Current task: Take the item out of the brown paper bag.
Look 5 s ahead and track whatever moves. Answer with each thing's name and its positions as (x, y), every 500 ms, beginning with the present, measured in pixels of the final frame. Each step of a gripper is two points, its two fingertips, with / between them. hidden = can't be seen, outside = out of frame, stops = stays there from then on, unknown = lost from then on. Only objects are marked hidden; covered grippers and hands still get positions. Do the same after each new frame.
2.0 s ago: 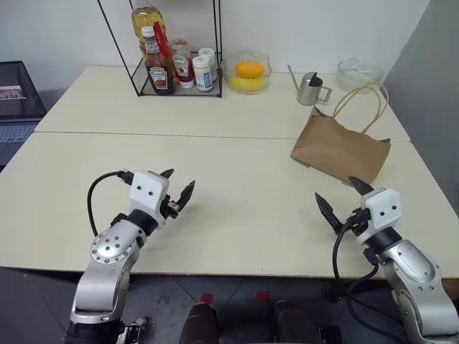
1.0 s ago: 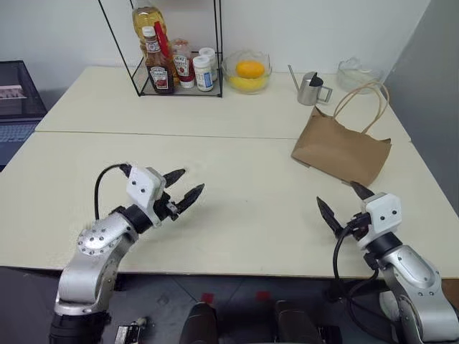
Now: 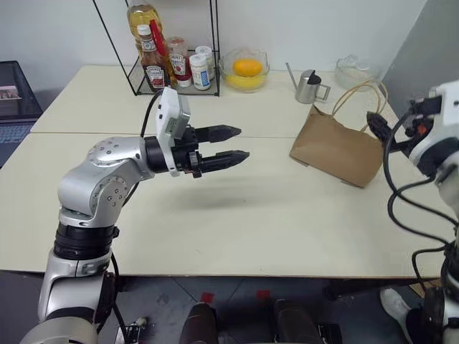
brown paper bag: (341, 145) (341, 145) (341, 145) (318, 140) (294, 135) (260, 133) (224, 140) (223, 139) (225, 139) (226, 140) (229, 141)
left gripper: (242, 130)/(250, 154) (246, 130)/(255, 154) (246, 130)/(255, 153) (221, 141)/(230, 162) (195, 152)/(204, 171) (173, 158)/(183, 176) (161, 156)/(172, 175) (160, 155)/(171, 174) (164, 154)/(175, 173) (168, 153)/(179, 172) (174, 144)/(186, 163)
right gripper: (367, 113)/(409, 102) (355, 98)/(387, 92) (361, 90)/(372, 87) (329, 80)/(338, 75) (297, 69)/(303, 62) (253, 63)/(257, 56) (213, 75)/(216, 70) (205, 73)/(209, 68) (203, 77)/(209, 69) (202, 80)/(208, 70) (236, 108)/(247, 89)

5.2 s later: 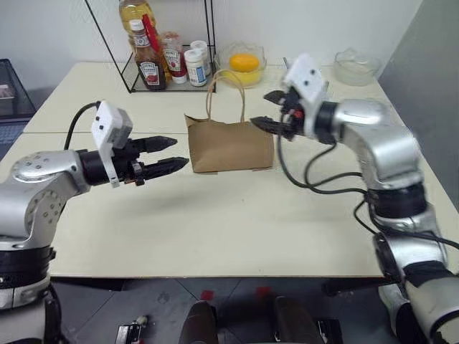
brown paper bag: (230, 142) (231, 142) (232, 144) (232, 159) (234, 188) stops
left gripper: (177, 140)/(189, 160) (186, 116)/(194, 127) (198, 106)/(202, 111) (208, 143)/(209, 147) (209, 178)/(208, 184) (219, 180)/(210, 193) (230, 214)/(215, 234) (235, 218)/(220, 236) (232, 217)/(217, 235) (242, 216)/(228, 235) (245, 220)/(237, 228)
right gripper: (250, 120)/(263, 97) (272, 153)/(285, 127) (284, 181)/(297, 154) (293, 194)/(305, 166) (292, 205)/(302, 176) (287, 216)/(298, 186) (278, 234)/(288, 203) (278, 235)/(287, 205) (278, 242)/(287, 212) (278, 246)/(286, 215) (277, 246)/(285, 216)

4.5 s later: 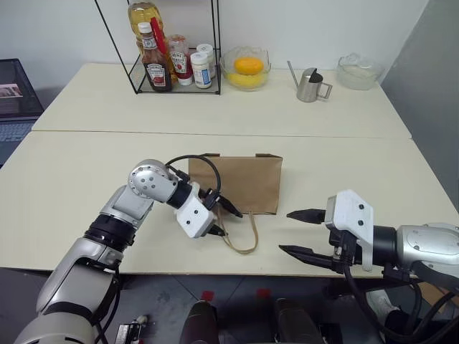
brown paper bag: (234, 188) (234, 188) (234, 187) (235, 185) (236, 183) (241, 181) (246, 177) (247, 173) (242, 170) stops
left gripper: (242, 216)/(228, 235) (245, 220)/(237, 228) (246, 216)/(242, 219) (244, 203)/(242, 207) (243, 190)/(242, 194) (246, 164)/(245, 168) (250, 137)/(249, 140) (252, 116)/(251, 120) (253, 85)/(252, 89) (256, 95)/(254, 99) (257, 101)/(255, 105)
right gripper: (278, 246)/(286, 215) (277, 246)/(285, 216) (272, 246)/(278, 220) (259, 245)/(263, 230) (247, 245)/(247, 239) (246, 244)/(246, 240) (250, 243)/(249, 239) (254, 242)/(254, 238) (257, 246)/(256, 243) (263, 251)/(261, 242) (269, 239)/(270, 219)

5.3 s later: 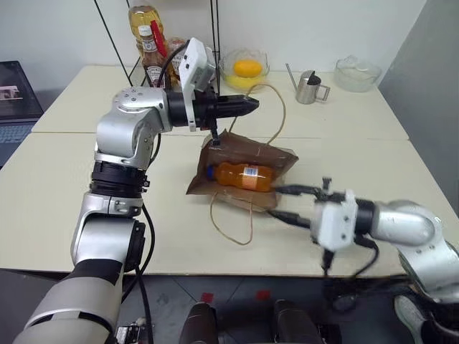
brown paper bag: (241, 172) (241, 173) (241, 175) (241, 175) (240, 173) (239, 171) (238, 169) (237, 168) (243, 163) (243, 161) (244, 155)
orange drink bottle with blue cap: (242, 176) (242, 177) (242, 178) (242, 178) (241, 180) (240, 182) (238, 181) (240, 177) (247, 169) (251, 165) (266, 145)
right gripper: (267, 211)/(273, 188) (254, 204)/(259, 179) (241, 197)/(244, 170) (232, 192)/(235, 163) (230, 194)/(232, 165) (228, 195)/(229, 168) (227, 195)/(229, 168) (231, 191)/(240, 163) (235, 181)/(249, 156) (240, 178)/(255, 150) (255, 161)/(276, 128)

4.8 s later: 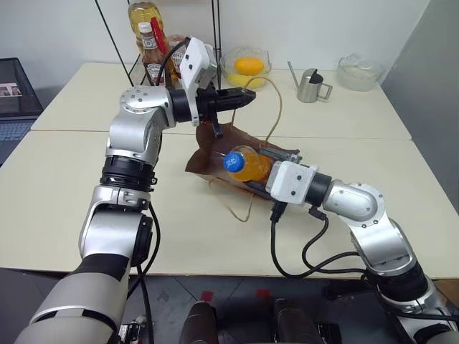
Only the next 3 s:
brown paper bag: (242, 160) (248, 149) (251, 144) (251, 143) (252, 143) (248, 142) (239, 140)
orange drink bottle with blue cap: (252, 166) (287, 115) (337, 110) (367, 166) (365, 197) (361, 199) (361, 199)
left gripper: (256, 93)/(255, 97) (257, 97)/(256, 100) (259, 96)/(258, 100) (260, 95)/(258, 98) (260, 94)/(259, 97) (250, 91)/(248, 95) (220, 88)/(228, 98)
right gripper: (244, 183)/(258, 150) (271, 130)/(302, 96) (319, 119)/(353, 91) (356, 175)/(368, 150) (355, 212)/(355, 184) (324, 204)/(334, 169) (301, 193)/(317, 154)

